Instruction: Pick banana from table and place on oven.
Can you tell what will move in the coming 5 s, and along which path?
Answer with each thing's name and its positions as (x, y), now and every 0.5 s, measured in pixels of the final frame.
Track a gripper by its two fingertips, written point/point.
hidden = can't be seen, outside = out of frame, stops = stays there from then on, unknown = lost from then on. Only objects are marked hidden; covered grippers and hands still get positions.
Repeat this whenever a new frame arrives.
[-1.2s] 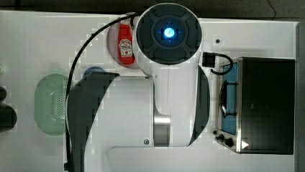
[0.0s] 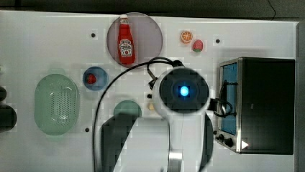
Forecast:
peeled toy banana: (159, 104) hidden (159, 104) (159, 104) hidden hidden hidden (175, 76) (209, 87) (250, 101) (275, 109)
gripper: (175, 115)/(158, 93) (169, 110)/(155, 92) (167, 102)/(154, 85) (167, 116)/(155, 101) (164, 109)/(157, 99) (160, 108)/(155, 103) (163, 110)/(158, 104) (171, 93)/(164, 84) (220, 100)/(214, 90) (267, 119)/(260, 111) (289, 121)/(277, 110)

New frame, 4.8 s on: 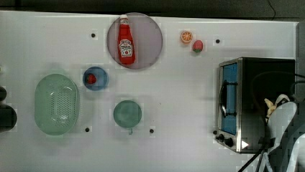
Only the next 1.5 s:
gripper: (286, 123)/(278, 114) (294, 121)/(273, 103) (271, 113)/(248, 95) (215, 118)/(189, 92)

